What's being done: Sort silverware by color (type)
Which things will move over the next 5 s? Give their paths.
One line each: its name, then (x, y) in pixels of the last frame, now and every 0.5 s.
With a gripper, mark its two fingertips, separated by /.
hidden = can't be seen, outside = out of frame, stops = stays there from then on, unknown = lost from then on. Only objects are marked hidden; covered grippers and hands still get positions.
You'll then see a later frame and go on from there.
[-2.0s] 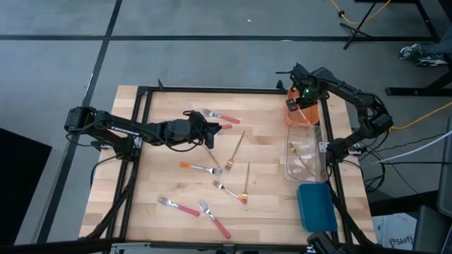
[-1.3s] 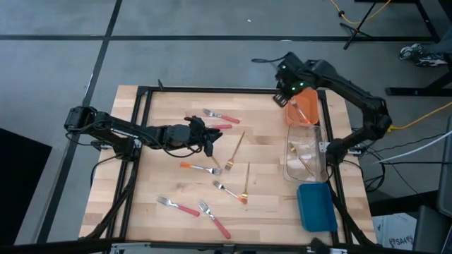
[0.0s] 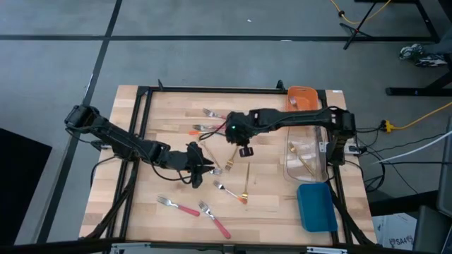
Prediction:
gold fork: (235, 152) (235, 152) (235, 152) (236, 152) (240, 150) (245, 147) (251, 144) (273, 141) (300, 143) (310, 147) (308, 149)
robot's left gripper: (214, 165)/(214, 169) (207, 176)/(208, 180) (206, 180)/(206, 184) (206, 180)/(206, 184) (206, 178)/(206, 183) (207, 177)/(207, 182) (208, 175)/(208, 179) (208, 173)/(209, 178) stops
robot's right gripper: (233, 142)/(233, 139) (231, 155)/(230, 153) (233, 157)/(232, 155) (235, 156)/(233, 154) (234, 155)/(234, 155) (240, 152)/(240, 152) (244, 145)/(244, 145) (264, 137)/(264, 137) (302, 139)/(302, 139) (307, 152)/(307, 152) (305, 153)/(305, 153)

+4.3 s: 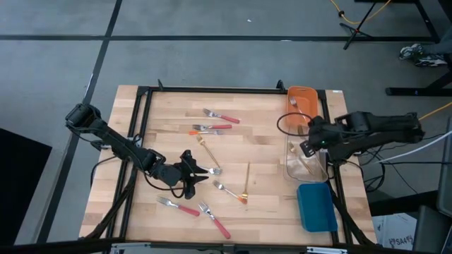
gold fork: (311, 147) (308, 149) (306, 150) (304, 152) (302, 156) (303, 158) stops
robot's left gripper: (208, 173)/(209, 177) (208, 173)/(209, 177) (209, 168)/(210, 173) (209, 168)/(210, 172) (209, 168)/(210, 173) (209, 168)/(210, 173) (209, 168)/(210, 173) (209, 168)/(210, 173) (215, 160)/(216, 164) (217, 158)/(217, 162) (201, 162)/(201, 166)
robot's right gripper: (308, 145)/(308, 145) (306, 154)/(306, 154) (304, 148)/(304, 148) (300, 151)/(300, 151) (299, 153)/(299, 153) (299, 154)/(300, 153) (298, 155)/(301, 153) (298, 155)/(301, 153) (306, 135)/(308, 133) (287, 130)/(289, 127) (281, 135)/(282, 132)

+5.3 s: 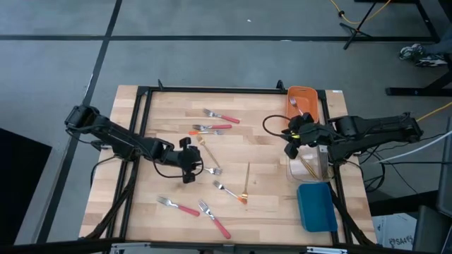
orange-handled fork: (201, 168) (202, 169) (204, 169) (205, 170) (205, 170) (206, 169) (217, 164) (225, 154) (228, 142) (232, 130) (232, 130)
robot's left gripper: (201, 160)/(202, 164) (200, 163)/(200, 167) (202, 164)/(202, 168) (206, 166)/(206, 171) (205, 168)/(205, 172) (207, 169)/(208, 170) (216, 166)/(216, 166) (234, 141)/(234, 141) (234, 127)/(234, 127) stops
robot's right gripper: (280, 135)/(282, 132) (280, 135)/(282, 132) (280, 135)/(282, 132) (280, 135)/(282, 132) (280, 135)/(282, 132) (280, 135)/(282, 132) (280, 135)/(281, 132) (273, 133)/(275, 130) (251, 128)/(253, 125) (236, 128)/(238, 125) (235, 123)/(237, 121)

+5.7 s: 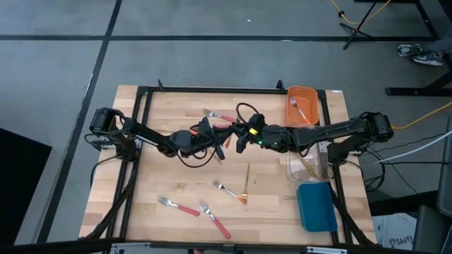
orange-handled fork: (232, 131) (232, 130) (233, 129) (242, 122) hidden hidden hidden hidden hidden (301, 109) (301, 109)
robot's right gripper: (230, 125)/(232, 123) (231, 124)/(231, 123) (231, 124)/(231, 124) (236, 120)/(236, 120) (263, 106)/(263, 106) (286, 90)/(286, 90) (302, 91)/(302, 91) (300, 99)/(300, 99) (299, 104)/(299, 104) stops

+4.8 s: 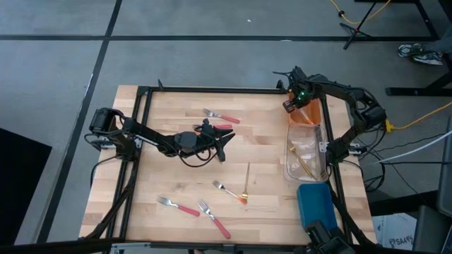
robot's left gripper: (233, 131)/(235, 134) (233, 131)/(235, 134) (233, 131)/(235, 134) (233, 131)/(235, 134) (233, 131)/(235, 134) (233, 131)/(235, 134) (233, 131)/(235, 134) (234, 133)/(236, 136) (235, 157)/(235, 160) (234, 183)/(233, 187) (224, 203)/(222, 207)
robot's right gripper: (298, 106)/(298, 106) (298, 105)/(299, 104) (298, 106)/(299, 105) (299, 104)/(300, 103) (300, 98)/(302, 98) (295, 99)/(296, 98) (281, 111)/(282, 110) (274, 123)/(275, 122) (272, 134)/(272, 132) stops

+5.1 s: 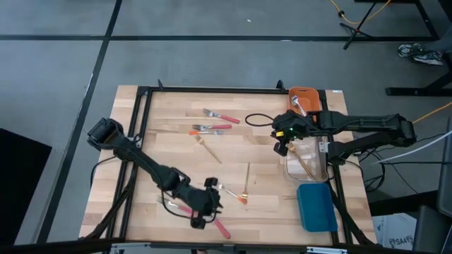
pink-handled fork: (215, 220) (215, 220) (215, 220) (215, 220) (215, 220) (217, 219) (223, 211) (230, 201) (237, 190) (244, 178) (249, 172)
robot's left gripper: (222, 208)/(221, 213) (216, 217)/(215, 221) (213, 214)/(212, 218) (213, 214)/(211, 218) (212, 214)/(210, 218) (212, 214)/(212, 215) (217, 209)/(217, 210) (224, 200)/(223, 201) (235, 187)/(235, 187) (241, 173)/(241, 173) (246, 169)/(245, 170)
robot's right gripper: (271, 136)/(272, 134) (271, 136)/(272, 134) (271, 136)/(272, 134) (271, 136)/(272, 134) (271, 136)/(272, 134) (271, 136)/(272, 134) (271, 136)/(272, 134) (270, 138)/(272, 134) (259, 151)/(260, 145) (255, 158)/(256, 152) (255, 158)/(256, 153)

